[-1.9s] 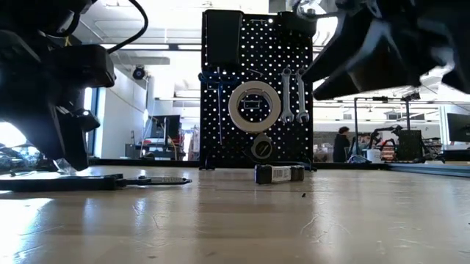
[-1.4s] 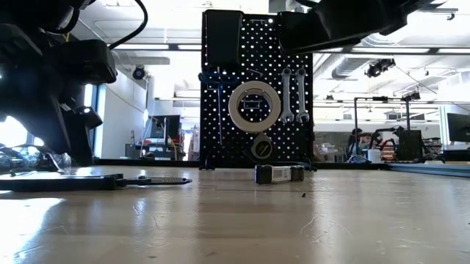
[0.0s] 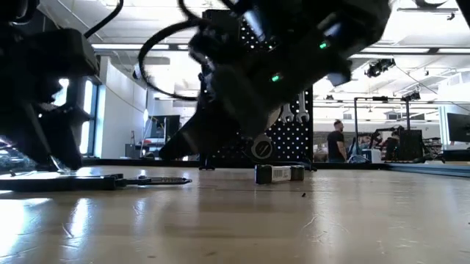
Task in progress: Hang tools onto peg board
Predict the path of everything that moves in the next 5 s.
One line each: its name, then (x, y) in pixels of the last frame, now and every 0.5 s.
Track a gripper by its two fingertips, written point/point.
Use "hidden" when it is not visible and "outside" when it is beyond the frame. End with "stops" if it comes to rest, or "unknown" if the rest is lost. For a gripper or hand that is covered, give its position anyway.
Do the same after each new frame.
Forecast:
black-handled snips: (93, 182) (94, 181) (100, 180) (99, 181) (96, 182) (89, 183) (87, 183) (87, 183) (86, 183) (83, 184) (86, 178)
robot's left gripper: (78, 168)/(43, 162) (78, 170)/(42, 165) (79, 172)/(45, 168) (65, 177)/(20, 181) (79, 186)/(36, 213) (69, 196)/(37, 216) (70, 186)/(25, 210) (51, 203)/(9, 219) (50, 194)/(18, 203) (44, 193)/(4, 202) (53, 178)/(11, 178)
robot's right gripper: (167, 149)/(169, 148) (167, 174)/(169, 172) (177, 183)/(178, 183) (177, 182)/(177, 182) (178, 200)/(178, 200) (173, 196)/(173, 196) (170, 193)/(170, 193) (170, 193)/(170, 193) (169, 183)/(169, 183) (174, 163)/(176, 158) (179, 169)/(177, 158)

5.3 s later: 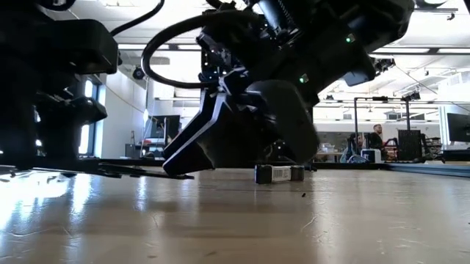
black-handled snips: (92, 169) (107, 158) (129, 138) (151, 119) (163, 116) (172, 118) (182, 119) (191, 119) (199, 114) (205, 107) (211, 99)
robot's left gripper: (69, 174)/(33, 171) (92, 168)/(64, 158) (114, 155)/(94, 133) (125, 136)/(109, 103) (132, 136)/(120, 104) (142, 139)/(121, 100) (159, 134)/(138, 112) (166, 141)/(147, 130) (168, 135)/(153, 128) (174, 133)/(160, 128) (182, 127)/(171, 122)
robot's right gripper: (175, 164)/(172, 152) (182, 160)/(180, 142) (197, 161)/(195, 139) (205, 147)/(205, 132) (210, 133)/(210, 132) (213, 141)/(213, 141) (230, 141)/(230, 141) (226, 127)/(226, 127) (229, 129)/(229, 129) (241, 118)/(241, 118) (245, 111)/(245, 111)

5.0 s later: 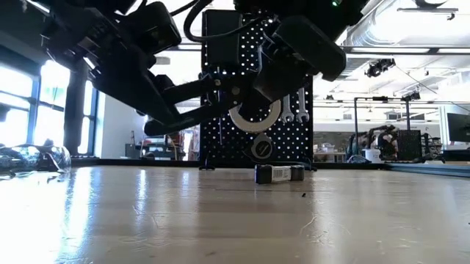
black-handled snips: (211, 99) (211, 85) (220, 78) (233, 68) (245, 54) (239, 7) (239, 2) (239, 1) (239, 0) hidden hidden
robot's left gripper: (182, 127)/(171, 122) (207, 102)/(198, 97) (203, 112)/(196, 108) (203, 108)/(202, 107) (222, 93)/(221, 92) (263, 13)/(263, 12) outside outside outside (267, 5)/outside (266, 49)/(261, 38)
robot's right gripper: (245, 111)/(245, 111) (255, 97)/(255, 97) (261, 81)/(261, 81) (265, 84)/(265, 84) outside/(301, 7) outside outside outside outside outside outside

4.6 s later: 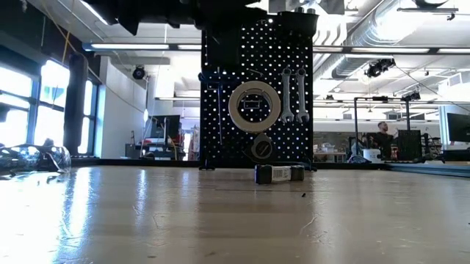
black-handled snips: hidden hidden hidden hidden hidden hidden (258, 0) (258, 2) (258, 7) stops
robot's left gripper: (267, 13)/outside (267, 63)/(262, 54) (263, 97)/(257, 92) (258, 105)/(253, 101) (257, 108)/(253, 103) stops
robot's right gripper: outside outside outside outside outside outside outside outside outside outside/(256, 0) outside/(259, 2)

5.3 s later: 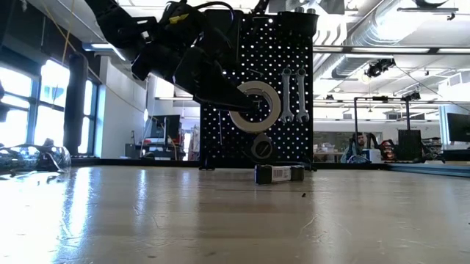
small black tool with barcode label: (279, 174) (279, 174) (279, 174) (279, 174) (279, 174) (279, 174) (279, 174) (279, 174) (279, 174) (275, 174) (286, 108)
robot's left gripper: (256, 110)/(251, 105) (239, 133)/(230, 130) (251, 132)/(236, 131) (266, 152)/(251, 158) (262, 158)/(247, 165) (240, 178)/(230, 183) (233, 180)/(227, 180) (217, 187)/(211, 191) (223, 181)/(216, 184) (223, 181)/(215, 186) (236, 141)/(231, 153)
robot's right gripper: outside outside outside outside (336, 62)/(317, 74) (327, 132)/(314, 135) (320, 152)/(308, 152) (309, 151)/(300, 150) (308, 151)/(299, 152) (294, 182)/(289, 181) (302, 127)/(301, 127)

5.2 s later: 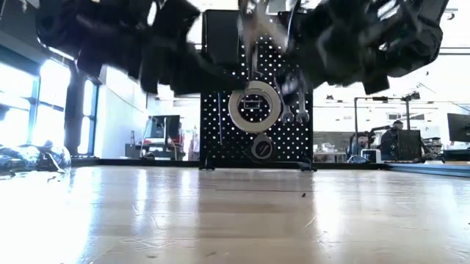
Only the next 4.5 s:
small black tool with barcode label: (291, 82) (292, 31) (282, 24) (281, 28) (281, 30) (281, 37) (278, 56) (278, 76) (283, 83) (283, 82)
small metal pliers: (257, 34) hidden hidden hidden hidden hidden hidden (236, 6) (226, 43) (206, 54)
robot's left gripper: (248, 87)/(245, 92) outside outside outside outside outside (247, 16)/(242, 12) (228, 46)/(224, 43) (213, 76)/(210, 75) (195, 82)/(193, 80)
robot's right gripper: (294, 57)/(293, 58) outside outside outside outside outside outside/(276, 1) (283, 22)/(269, 37) (295, 34)/(280, 49) (291, 36)/(276, 51)

